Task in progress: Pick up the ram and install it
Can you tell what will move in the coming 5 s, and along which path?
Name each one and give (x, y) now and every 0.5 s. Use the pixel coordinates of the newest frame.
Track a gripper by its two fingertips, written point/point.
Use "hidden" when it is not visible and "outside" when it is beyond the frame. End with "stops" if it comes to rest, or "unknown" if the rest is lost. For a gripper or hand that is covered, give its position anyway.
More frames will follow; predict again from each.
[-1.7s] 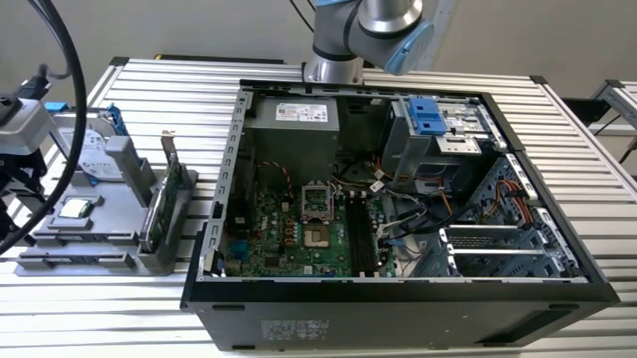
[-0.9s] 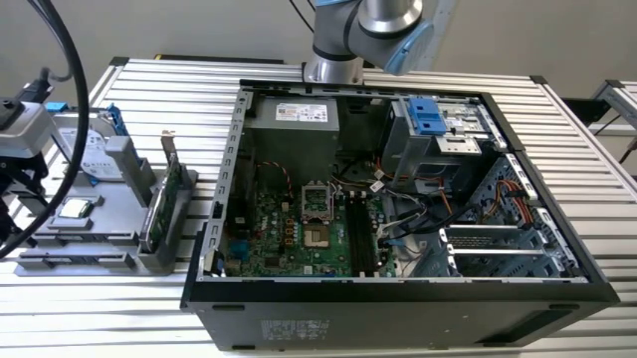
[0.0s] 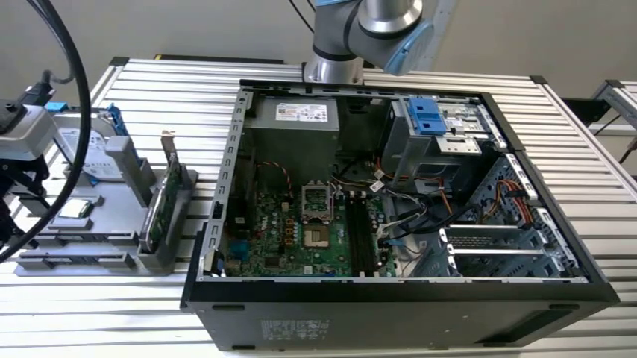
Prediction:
gripper: (14, 265)/(52, 199) (15, 266)/(52, 200) (15, 267)/(53, 201) (16, 267)/(53, 202) (17, 268)/(54, 202) (18, 269)/(54, 203) (18, 269)/(55, 204) (22, 271)/(58, 206) (26, 272)/(61, 207) stops

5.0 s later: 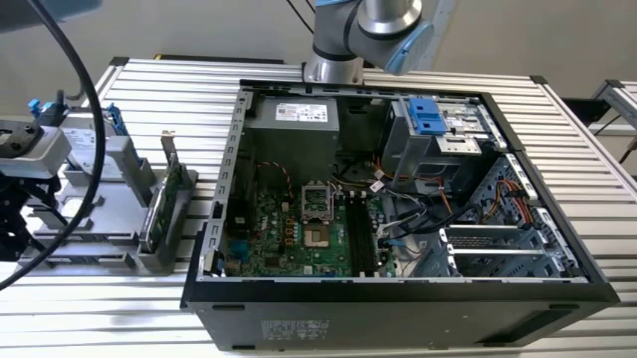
gripper: (29, 274)/(63, 210) (30, 275)/(64, 211) (32, 275)/(65, 212) (33, 276)/(66, 213) (34, 277)/(67, 214) (36, 278)/(68, 215) (37, 279)/(69, 215) stops

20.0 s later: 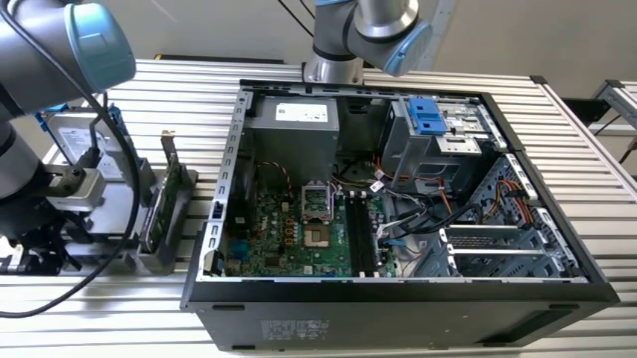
gripper: (66, 285)/(90, 229) (66, 286)/(91, 230) (78, 268)/(86, 251) (83, 260)/(83, 260) stops

